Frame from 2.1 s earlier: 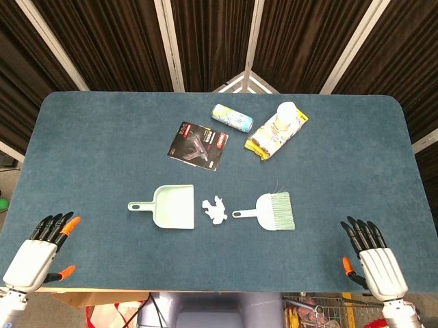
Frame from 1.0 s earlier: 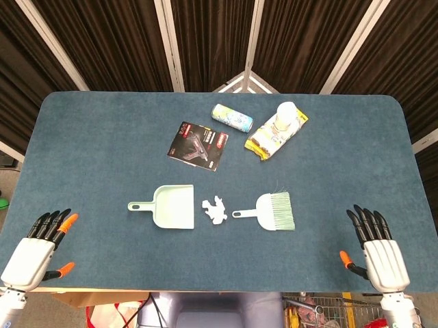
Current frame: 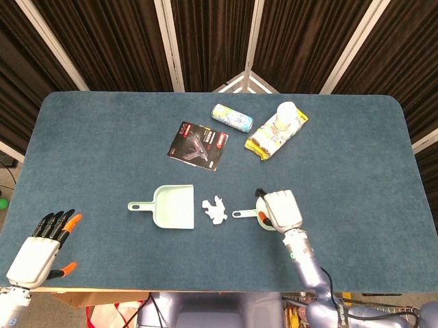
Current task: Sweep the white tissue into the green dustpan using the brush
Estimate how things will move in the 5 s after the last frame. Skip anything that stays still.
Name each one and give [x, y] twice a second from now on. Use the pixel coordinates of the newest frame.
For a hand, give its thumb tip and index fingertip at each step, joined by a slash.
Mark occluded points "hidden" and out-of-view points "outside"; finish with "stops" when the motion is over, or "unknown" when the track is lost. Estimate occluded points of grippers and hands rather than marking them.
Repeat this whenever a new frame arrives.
green dustpan: [169, 206] [169, 206] [169, 206] [169, 206] [169, 206] [169, 206] [169, 206] [170, 207] [176, 210] [184, 210] [191, 210]
green hand brush: [271, 212] [271, 212] [271, 212] [271, 213] [261, 201] [265, 199] [267, 199] [268, 198] [264, 200] [248, 202] [227, 207]
left robot hand: [75, 264]/[81, 215] [75, 262]/[79, 214] [75, 262]/[79, 214] [76, 263]/[81, 215] [83, 257]/[90, 210] [100, 222]/[108, 185] [129, 212]/[132, 189] [138, 214]/[142, 194] [146, 213]/[150, 199] [155, 213]/[158, 199] [161, 213]/[165, 200]
right robot hand: [260, 213]/[257, 193] [248, 218]/[244, 200] [251, 219]/[250, 204] [252, 217]/[251, 204] [246, 205]/[247, 193] [251, 201]/[252, 189] [254, 200]/[256, 188] [256, 200]/[257, 188] [251, 201]/[253, 190] [237, 204]/[238, 192] [217, 209]/[217, 197]

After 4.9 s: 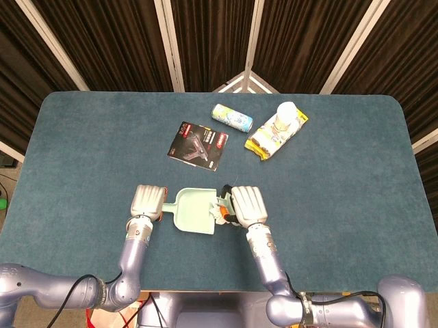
green hand brush: [232, 206] [207, 215] [209, 210] [223, 210] [222, 213] [226, 214] [227, 215] [226, 219] [222, 222] [211, 225] [218, 211]
crumpled white tissue: [218, 213] [199, 218] [198, 218] [199, 214] [198, 215] [197, 214] [197, 213] [198, 214] [199, 215] [195, 216] [195, 213]
right robot hand: [222, 207]/[222, 195] [198, 218]/[198, 206] [207, 200]/[206, 194] [222, 200]/[222, 193] [220, 201]/[220, 195] [225, 203]/[224, 197] [224, 204]/[223, 198] [222, 213]/[221, 206] [217, 216]/[216, 209] [205, 217]/[204, 211] [211, 201]/[210, 195]

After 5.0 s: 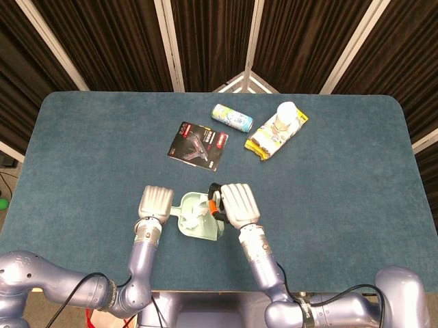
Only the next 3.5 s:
green hand brush: [218, 211] [242, 199] [261, 189] [288, 185] [297, 199] [287, 209] [285, 215] [285, 215]
left robot hand: [166, 216]/[169, 203] [162, 222]/[169, 189] [153, 216]/[159, 177] [134, 210]/[138, 171] [124, 210]/[128, 170] [120, 212]/[122, 166] [113, 224]/[113, 175] [97, 241]/[99, 192]
right robot hand: [211, 201]/[210, 195] [235, 191]/[235, 184] [250, 184]/[249, 179] [279, 186]/[277, 175] [287, 204]/[279, 174] [273, 215]/[264, 177] [279, 219]/[276, 180] [298, 224]/[300, 184]

